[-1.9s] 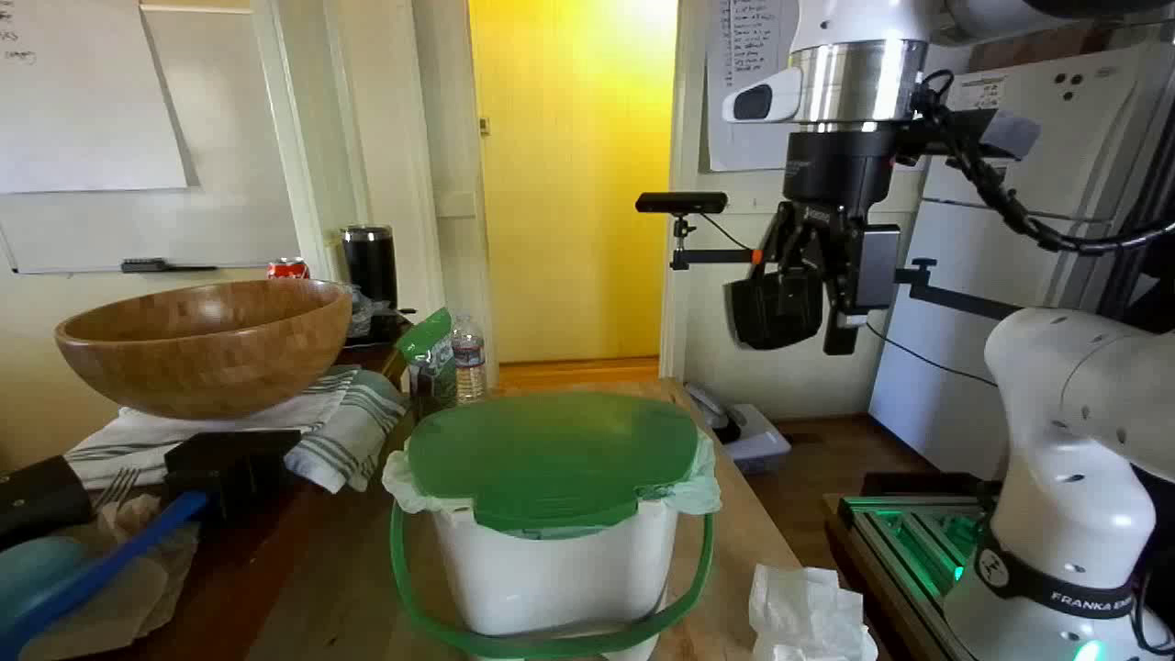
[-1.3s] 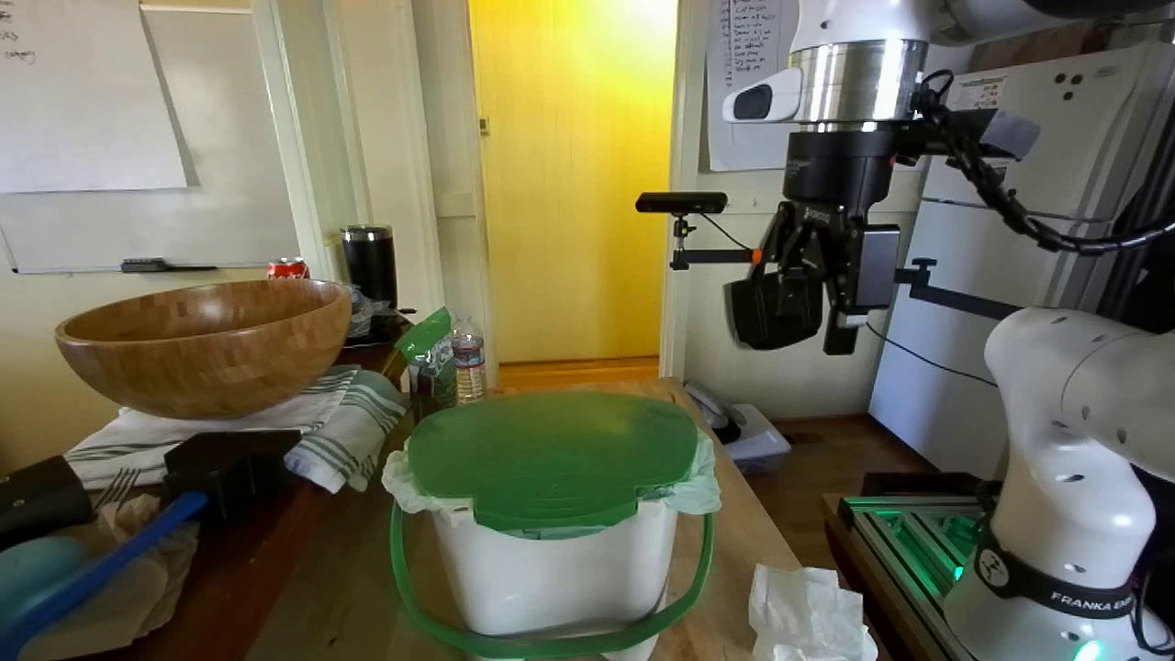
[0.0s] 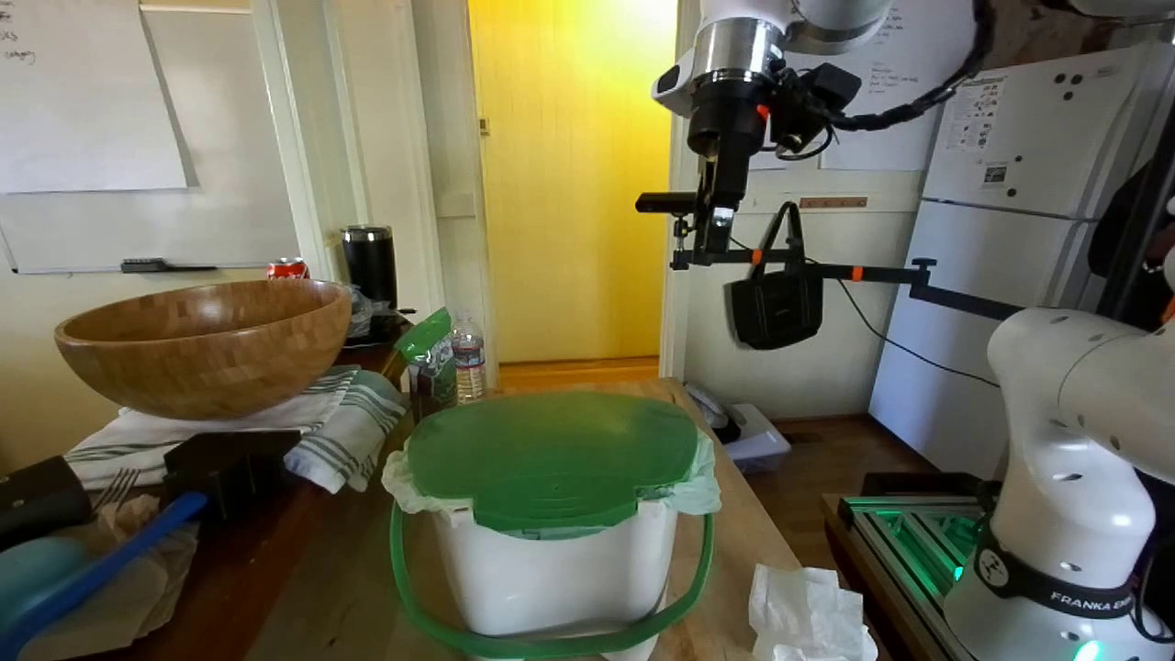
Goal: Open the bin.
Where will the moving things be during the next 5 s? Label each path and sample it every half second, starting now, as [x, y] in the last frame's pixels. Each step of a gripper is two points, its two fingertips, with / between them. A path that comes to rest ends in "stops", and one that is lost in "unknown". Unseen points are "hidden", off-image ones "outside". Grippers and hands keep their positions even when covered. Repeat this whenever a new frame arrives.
gripper: [700, 267]/[713, 257] [665, 277]/[678, 260] [636, 293]/[644, 275] [631, 297]/[636, 279] [618, 323]/[619, 305] [609, 353]/[615, 324] [601, 373]/[609, 340] [599, 376]/[606, 343] [581, 395]/[590, 357] [563, 406]/[570, 361] [555, 414]/[560, 367]

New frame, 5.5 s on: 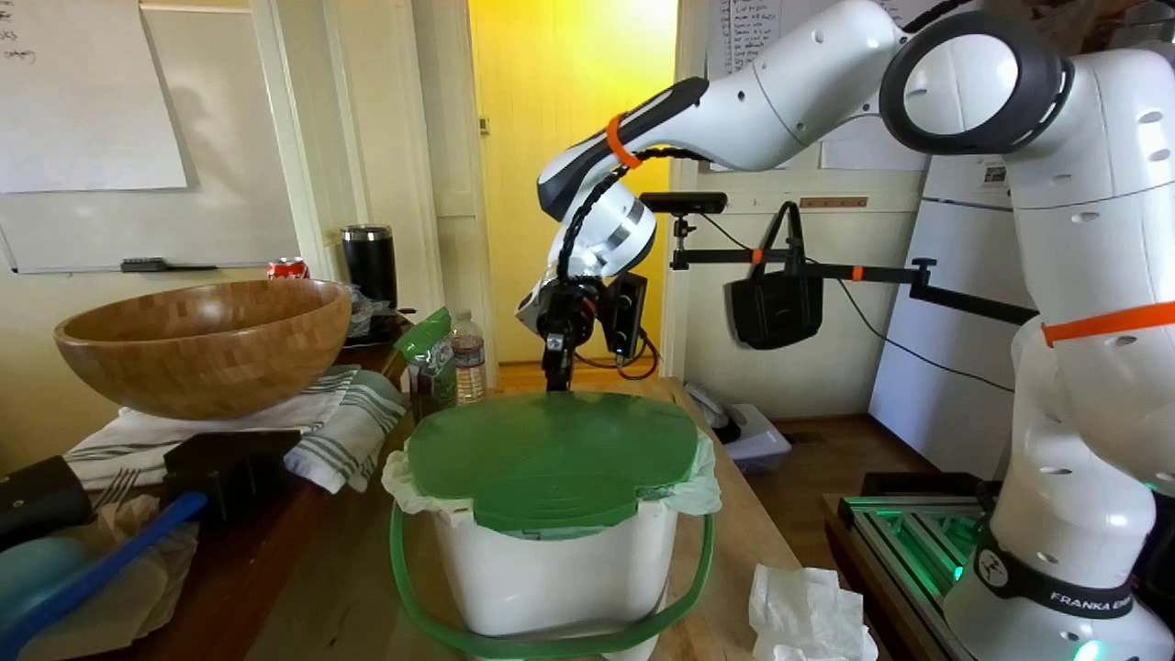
green bin lid: [553, 457] [553, 457] [553, 456] [553, 454] [553, 448] [552, 440] [552, 427] [551, 414] [551, 398] [550, 385] [549, 377]
gripper: [555, 423]/[554, 375] [555, 424]/[553, 376] [555, 422]/[552, 374] [554, 420]/[552, 371] [553, 405]/[553, 355] [553, 396]/[555, 343] [550, 378]/[557, 321] [552, 362]/[562, 300] [556, 344]/[571, 276] [560, 323]/[583, 249] [558, 305]/[585, 225]

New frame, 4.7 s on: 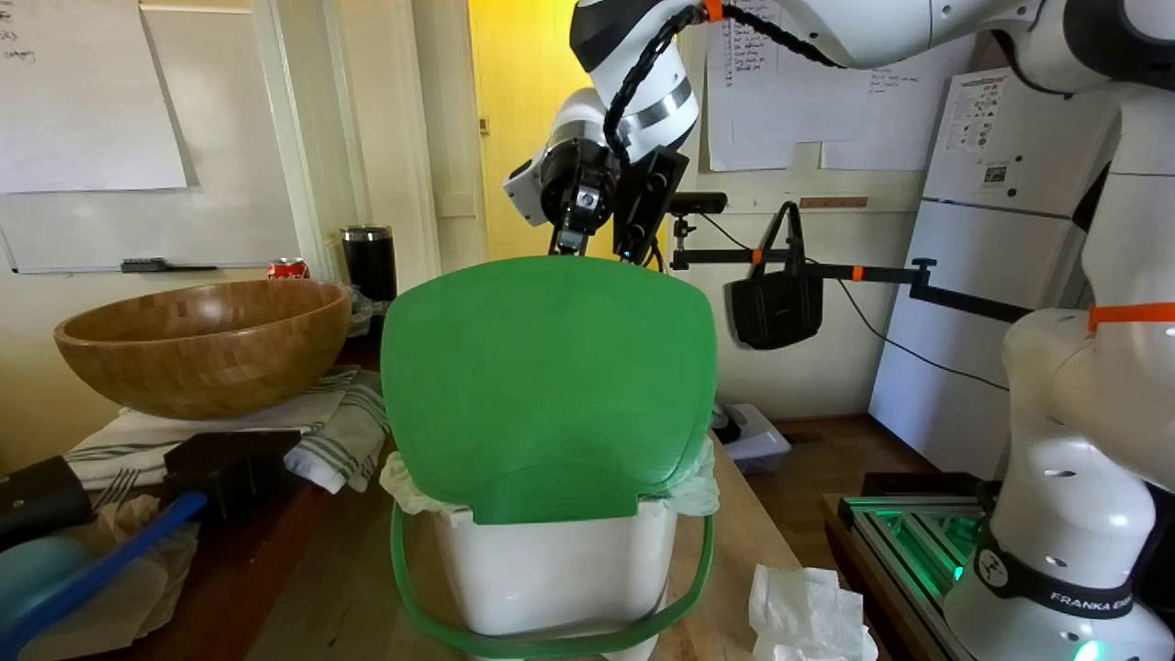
green bin lid: [549, 382] [549, 374] [547, 367] stops
gripper: [559, 316]/[584, 240] [559, 301]/[587, 219] [561, 294]/[595, 206] [561, 288]/[602, 191] [554, 293]/[598, 194] [545, 287]/[586, 190] [538, 261]/[571, 171] [539, 268]/[571, 180] [559, 276]/[608, 181] [570, 270]/[637, 174] [563, 264]/[618, 173]

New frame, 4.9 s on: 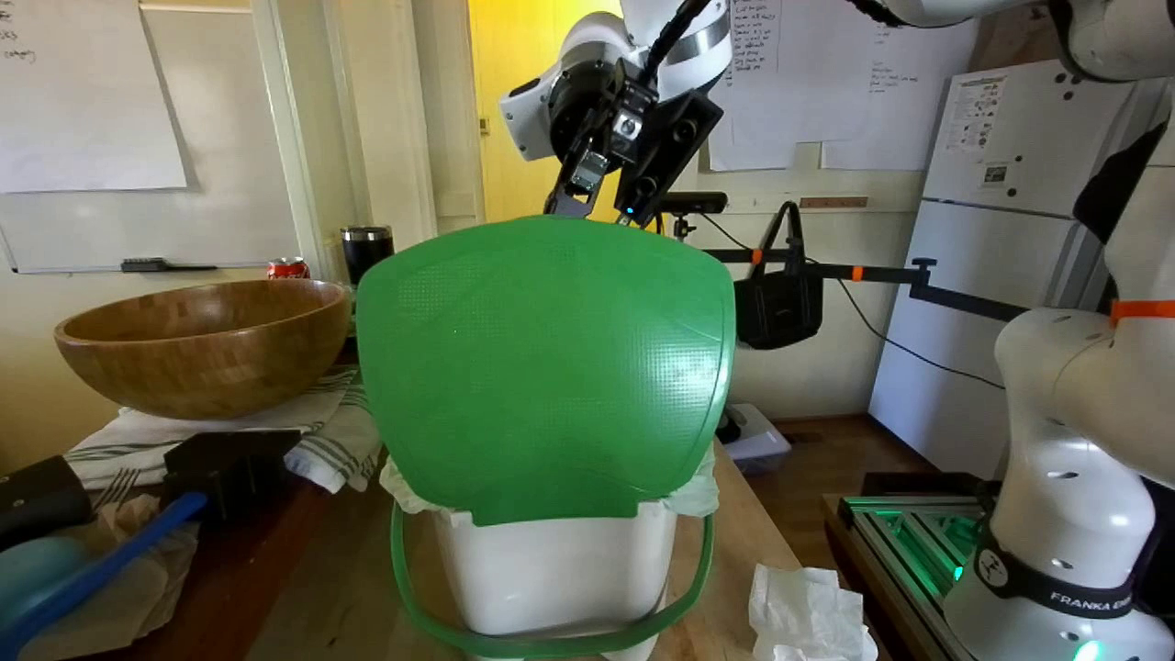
gripper: [564, 264]/[621, 173] [556, 267]/[598, 178] [555, 268]/[591, 178] [561, 286]/[615, 191] [568, 303]/[648, 207] [577, 291]/[673, 196] [595, 273]/[705, 175] [601, 259]/[719, 161] [594, 251]/[704, 154] [573, 246]/[658, 155] [547, 252]/[600, 170]

